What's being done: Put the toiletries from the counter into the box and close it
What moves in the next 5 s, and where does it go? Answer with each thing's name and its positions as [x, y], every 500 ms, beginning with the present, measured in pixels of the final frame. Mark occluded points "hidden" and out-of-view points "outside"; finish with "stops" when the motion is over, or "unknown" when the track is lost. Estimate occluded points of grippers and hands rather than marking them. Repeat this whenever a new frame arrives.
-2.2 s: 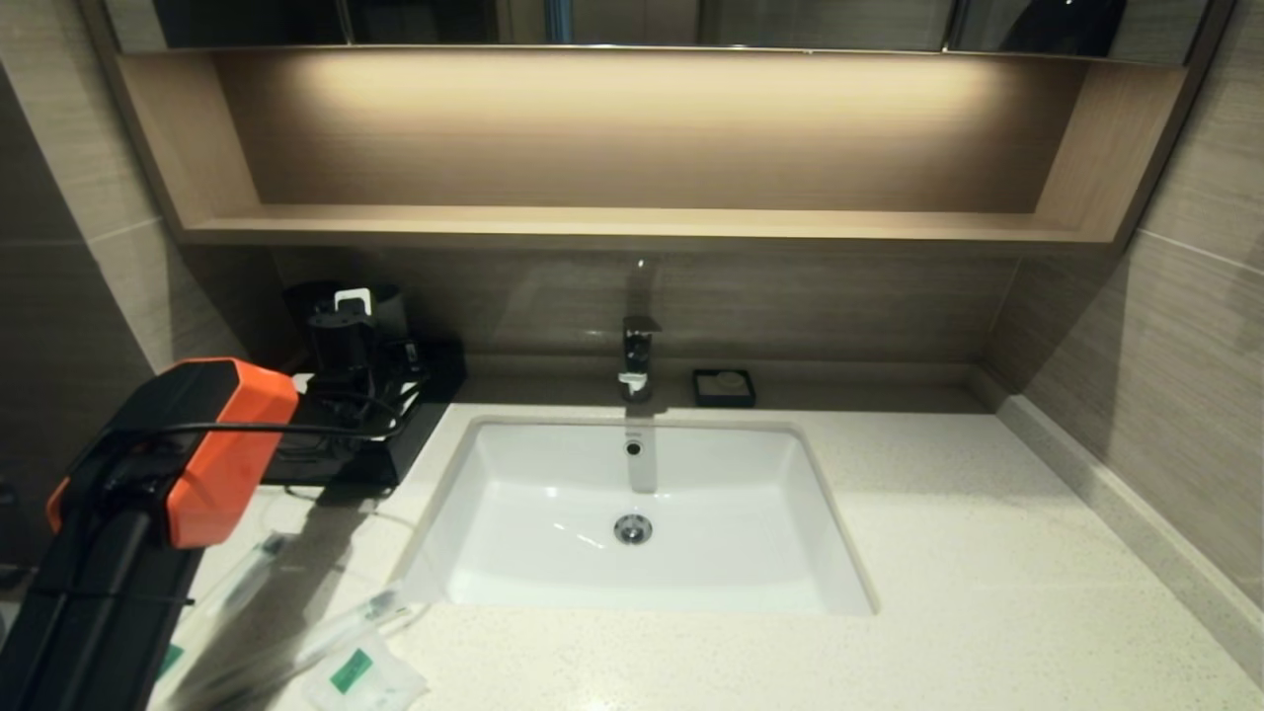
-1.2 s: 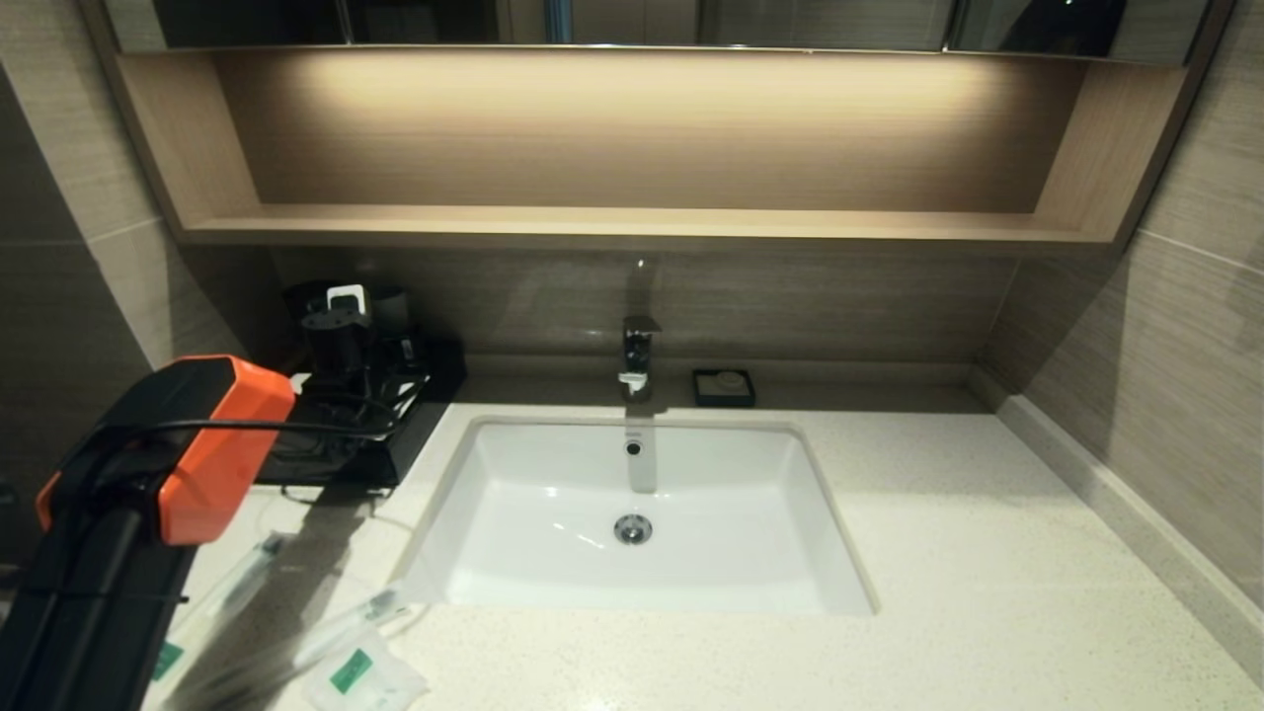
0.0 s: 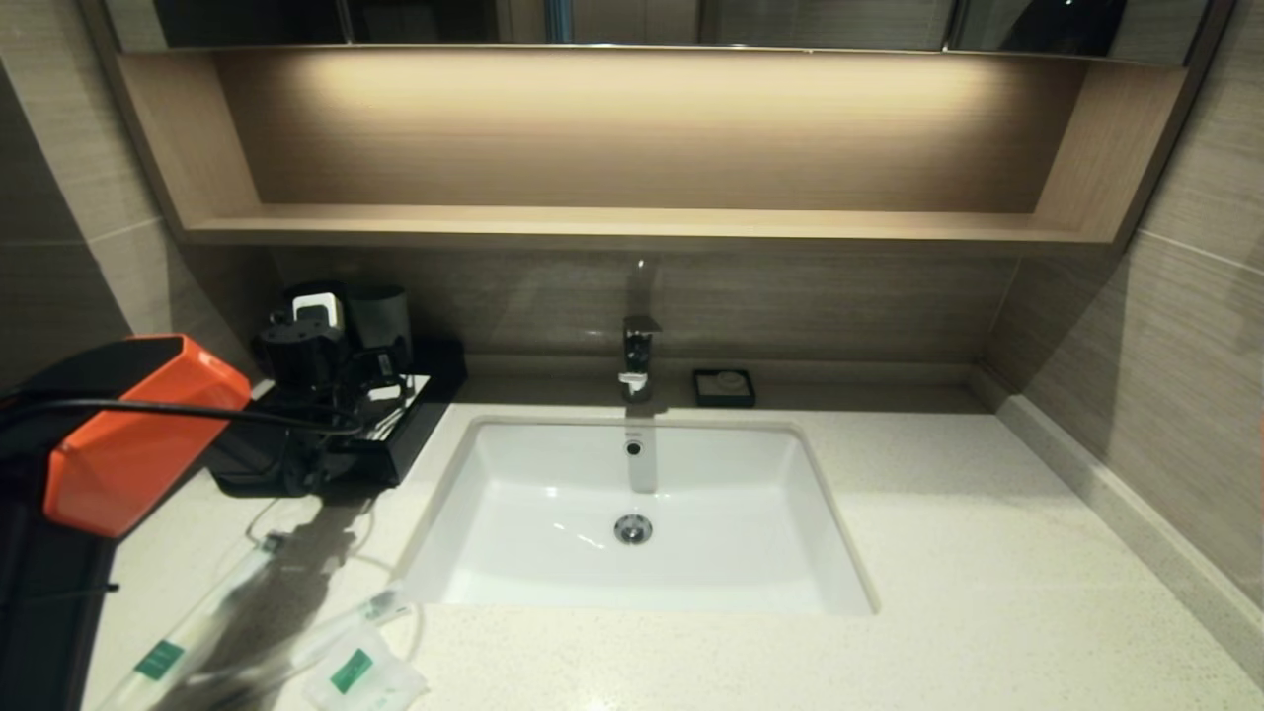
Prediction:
robot's left gripper: [356, 352] [355, 351] [358, 349] [366, 354] [374, 360] [377, 362] [377, 355] [371, 356] [363, 358] [345, 375] [300, 417]

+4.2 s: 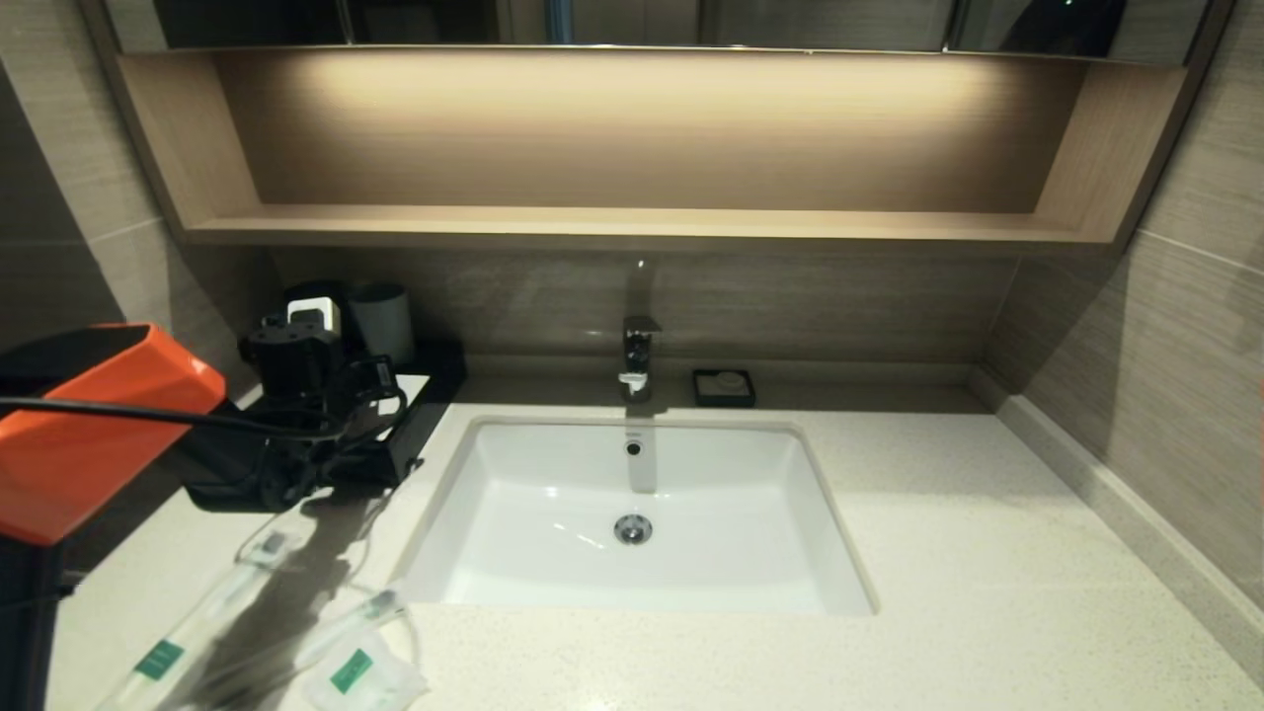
robot's left gripper: [356, 363] [331, 385] [278, 438] [237, 445] [195, 444] [224, 451] [221, 455] [219, 455] [229, 458] [260, 467] [260, 458]

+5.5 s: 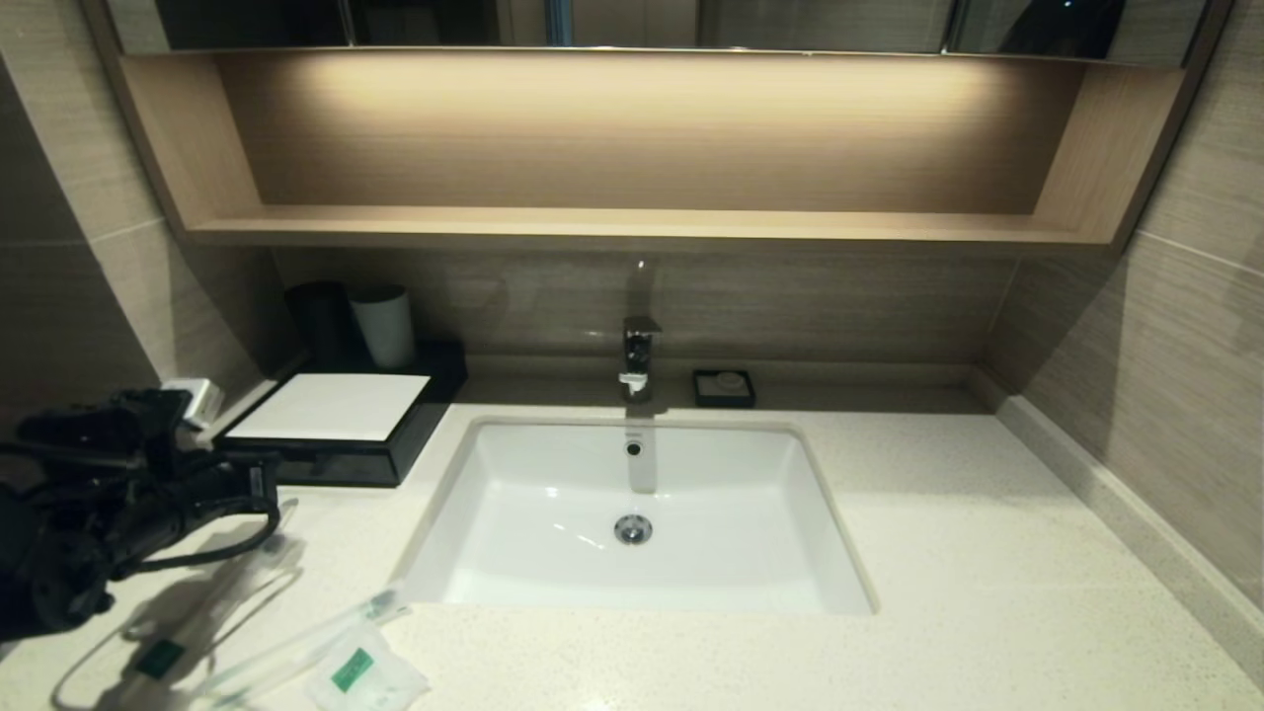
robot's left gripper: [254, 469] [254, 476] [257, 475] [265, 474] [270, 473] [274, 467] [286, 465] stops

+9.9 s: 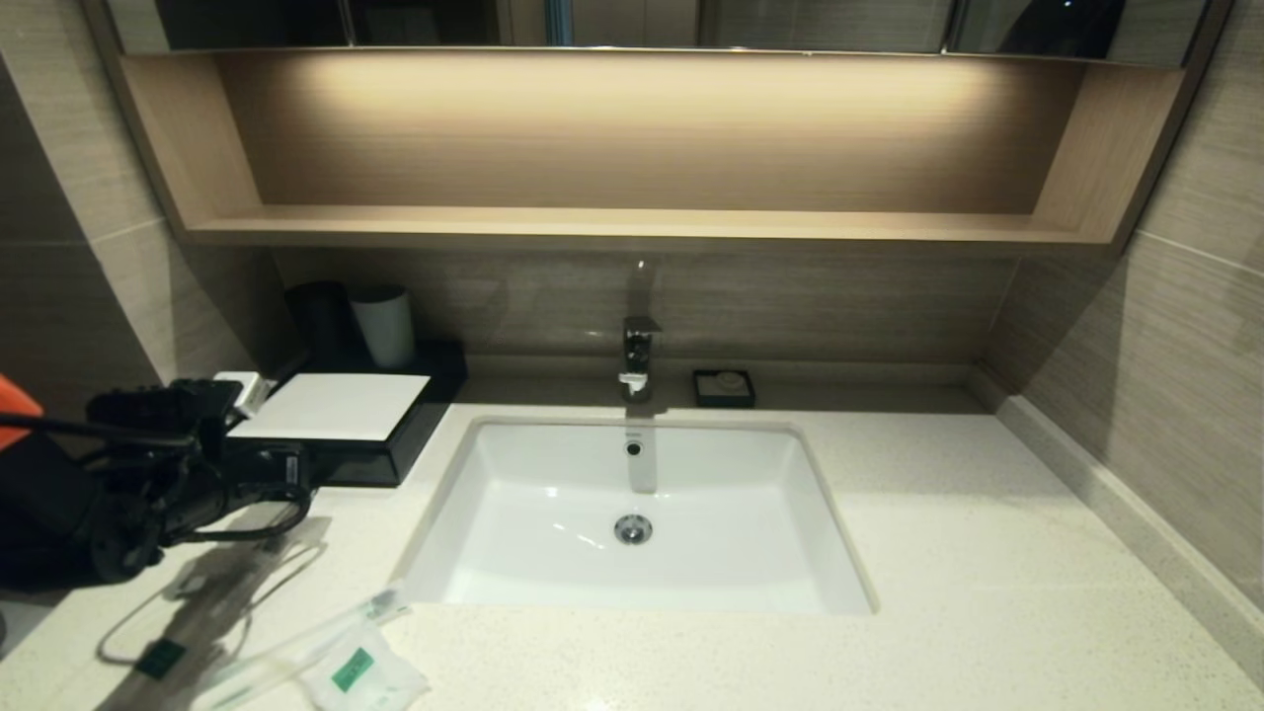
black box drawer: [332, 434] [332, 434] [332, 434] [332, 434] [332, 434] [332, 434] [332, 436] [330, 439] [326, 446] [323, 451] [318, 460]
robot's left gripper: [286, 463] [288, 462] [289, 464] [291, 462] [292, 460] [293, 462] [293, 467] [293, 475] [291, 489] [290, 495] [285, 505]

